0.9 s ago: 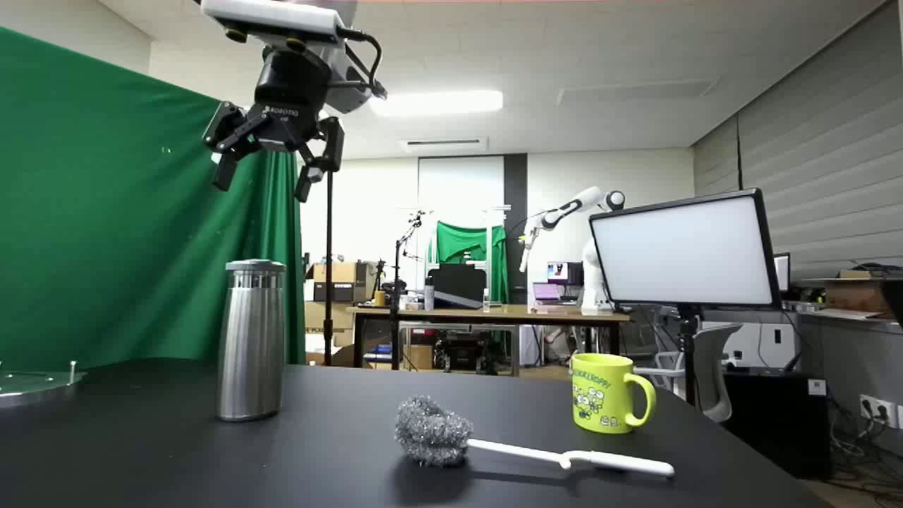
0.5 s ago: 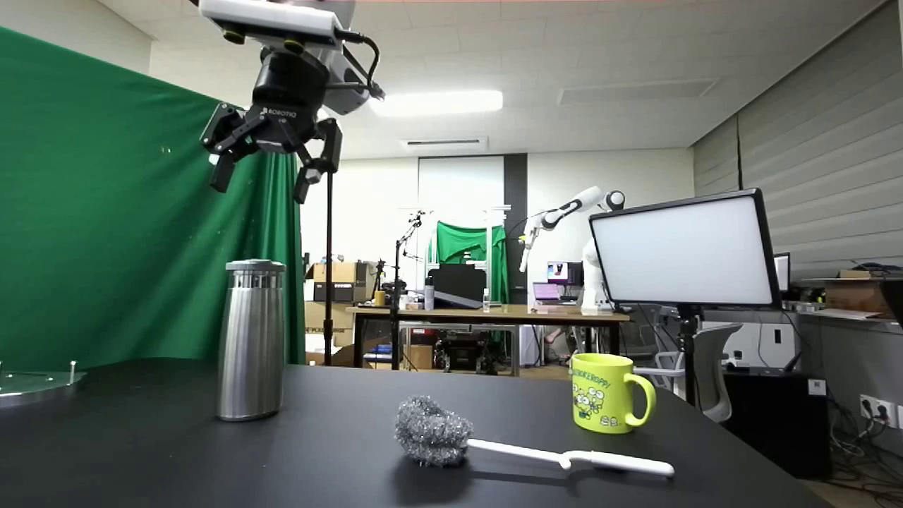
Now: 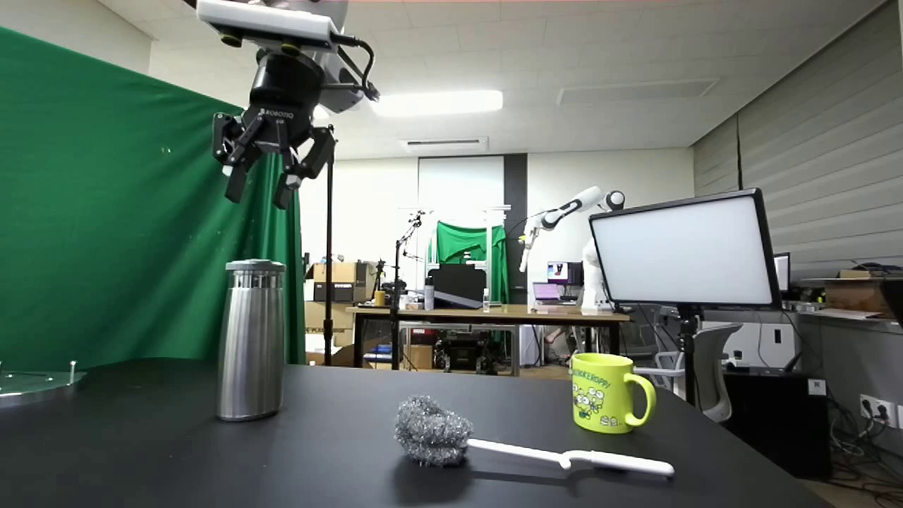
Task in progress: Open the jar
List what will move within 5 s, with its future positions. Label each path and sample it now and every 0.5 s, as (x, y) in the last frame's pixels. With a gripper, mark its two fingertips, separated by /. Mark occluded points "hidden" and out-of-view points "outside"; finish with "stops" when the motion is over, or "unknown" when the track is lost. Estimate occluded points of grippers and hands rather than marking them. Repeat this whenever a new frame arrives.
black two-finger gripper: (233, 200)/(281, 207) (259, 204)/(269, 205) (258, 227)/(265, 227) (249, 245)/(256, 245) (246, 254)/(253, 254) (246, 261)/(253, 261) (248, 261)/(255, 261) (254, 258)/(261, 258) stops

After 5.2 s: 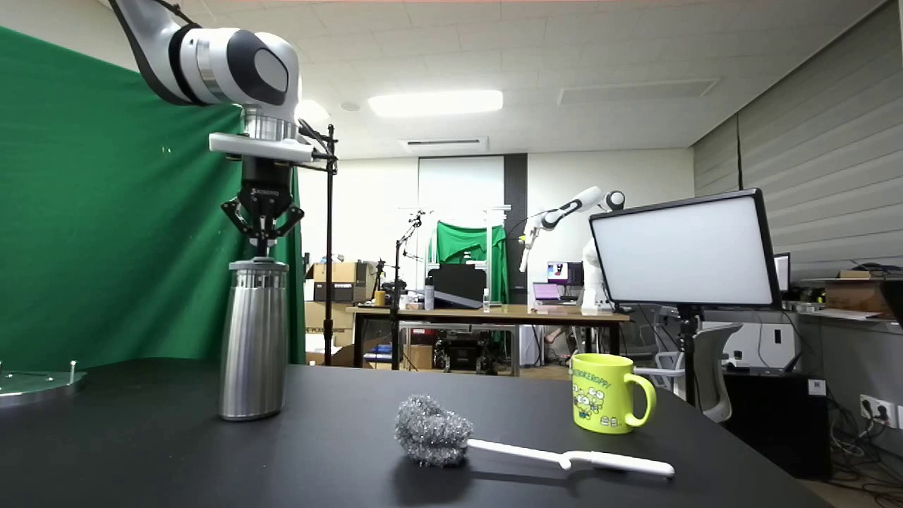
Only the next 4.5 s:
black two-finger gripper: (258, 262)/(265, 262) (261, 262)/(268, 262) (272, 260)/(279, 260) (267, 261)/(274, 261) (250, 264)/(257, 264) (250, 263)/(257, 263) (247, 253)/(254, 253) (251, 199)/(260, 199) (246, 184)/(277, 191) (234, 200)/(296, 217)

